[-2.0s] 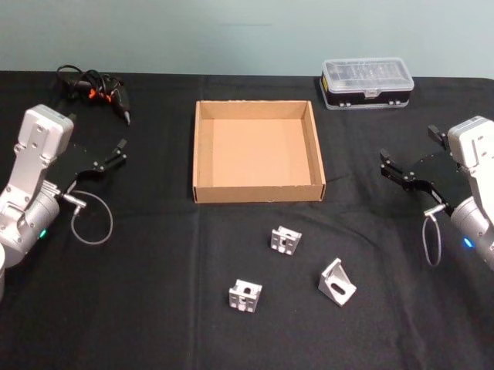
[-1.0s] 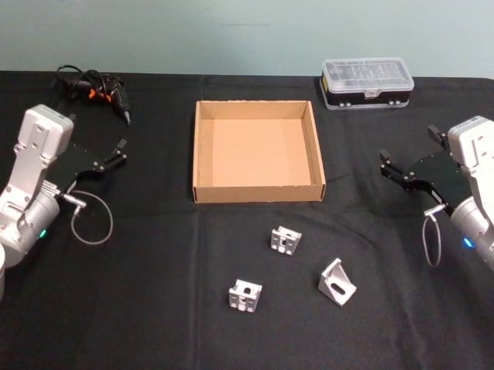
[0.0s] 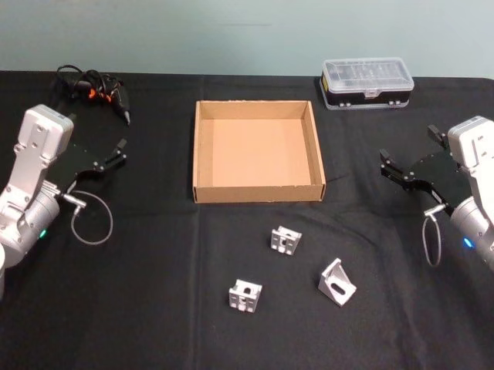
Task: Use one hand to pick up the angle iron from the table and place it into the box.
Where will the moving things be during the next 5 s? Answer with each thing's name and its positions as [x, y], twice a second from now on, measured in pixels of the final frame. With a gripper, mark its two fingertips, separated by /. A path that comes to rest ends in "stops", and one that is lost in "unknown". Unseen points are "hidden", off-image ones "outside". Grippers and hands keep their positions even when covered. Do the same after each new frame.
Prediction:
robot's right gripper: [384, 154]/[429, 131] [384, 155]/[429, 131] [377, 165]/[421, 137] [373, 194]/[413, 159] [358, 244]/[392, 205] [342, 297]/[373, 256] [331, 311]/[360, 271] [320, 305]/[349, 265] [317, 300]/[346, 261] [314, 295]/[343, 257] [313, 294]/[342, 256]

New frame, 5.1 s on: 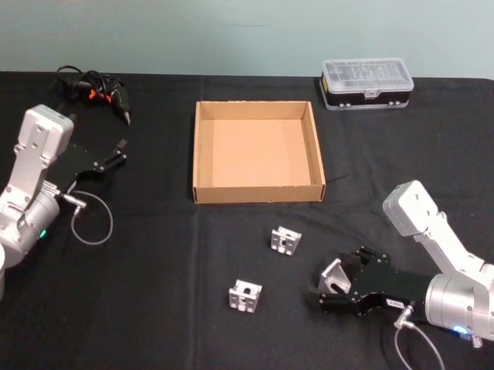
silver angle bracket: [337, 283] [337, 281] [338, 276] [342, 226] [346, 177] [330, 149] [304, 139] [292, 141] [291, 150] [290, 164] [290, 170]
robot's right gripper: [314, 294]/[342, 256] [316, 291]/[340, 259] [322, 282]/[335, 265] [330, 261]/[344, 243] [340, 180]/[357, 163] [307, 152]/[324, 138] [287, 141]/[303, 128] [278, 148]/[293, 136] [278, 155]/[294, 142] [275, 159]/[297, 140] [270, 157]/[304, 130]

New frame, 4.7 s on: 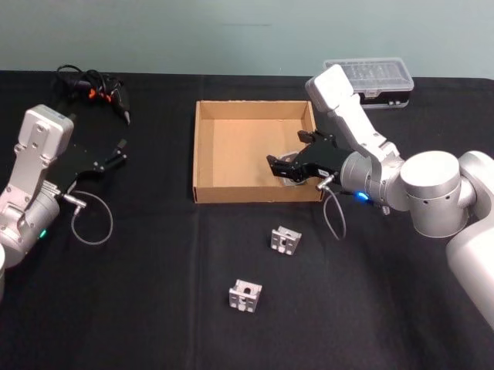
silver angle bracket: [286, 240] [286, 240] [286, 240] [286, 240] [286, 240] [286, 240] [286, 240] [286, 240] [286, 240] [287, 237] [289, 227]
robot's right gripper: [272, 160]/[299, 137] [273, 153]/[308, 125] [297, 166]/[333, 131] [298, 229]/[328, 186] [284, 272]/[308, 226] [280, 261]/[306, 218] [278, 258]/[304, 218] [273, 258]/[298, 218] [273, 253]/[293, 221] [280, 243]/[288, 230] [285, 236]/[288, 232]

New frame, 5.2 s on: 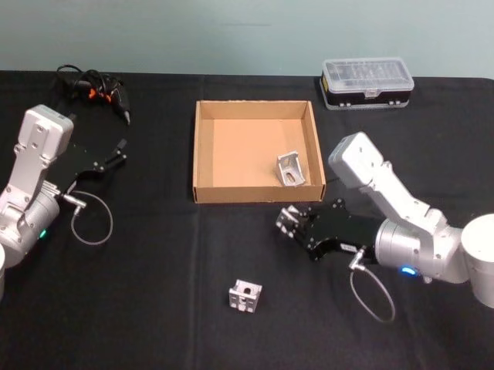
silver angle bracket: [290, 221] [277, 187] [264, 152] [256, 145] [250, 157] [248, 164] [249, 169] [249, 177] stops
robot's right gripper: [287, 223]/[290, 219] [284, 159]/[288, 155] [260, 135]/[264, 132] [248, 146]/[252, 143] [239, 163]/[242, 159] [243, 167]/[246, 163] [244, 167]/[247, 164] [238, 171]/[249, 158] [229, 178]/[255, 149] [226, 170]/[257, 137] [245, 164]/[278, 125]

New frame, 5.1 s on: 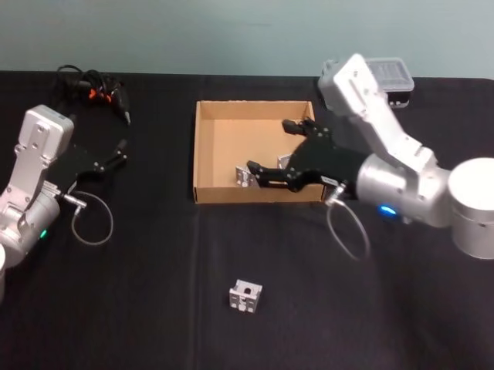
silver angle bracket: [245, 296] [245, 296] [245, 296] [245, 296] [245, 296] [245, 296] [245, 296] [245, 296] [246, 293] [250, 283] [258, 261]
robot's right gripper: [251, 166]/[284, 127] [275, 205]/[305, 157] [262, 277]/[284, 222] [249, 306]/[268, 249] [240, 322]/[258, 267] [236, 326]/[254, 272] [233, 323]/[251, 271] [236, 323]/[253, 273] [242, 307]/[251, 281] [248, 294]/[250, 289] [253, 278]/[255, 272]

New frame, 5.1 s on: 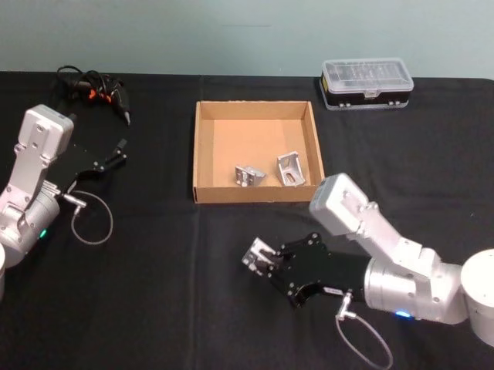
silver angle bracket: [260, 257] [274, 219] [289, 181] [297, 148] [278, 132] [258, 126] [246, 128] [246, 134] [249, 140] [243, 149] [245, 150]
robot's right gripper: [259, 266]/[261, 261] [300, 204]/[303, 199] [310, 179]/[314, 175] [296, 151]/[300, 147] [276, 136]/[280, 133] [253, 130]/[257, 126] [240, 133]/[244, 130] [242, 140]/[245, 137] [244, 144]/[247, 141] [235, 149]/[252, 134] [227, 153]/[257, 125]

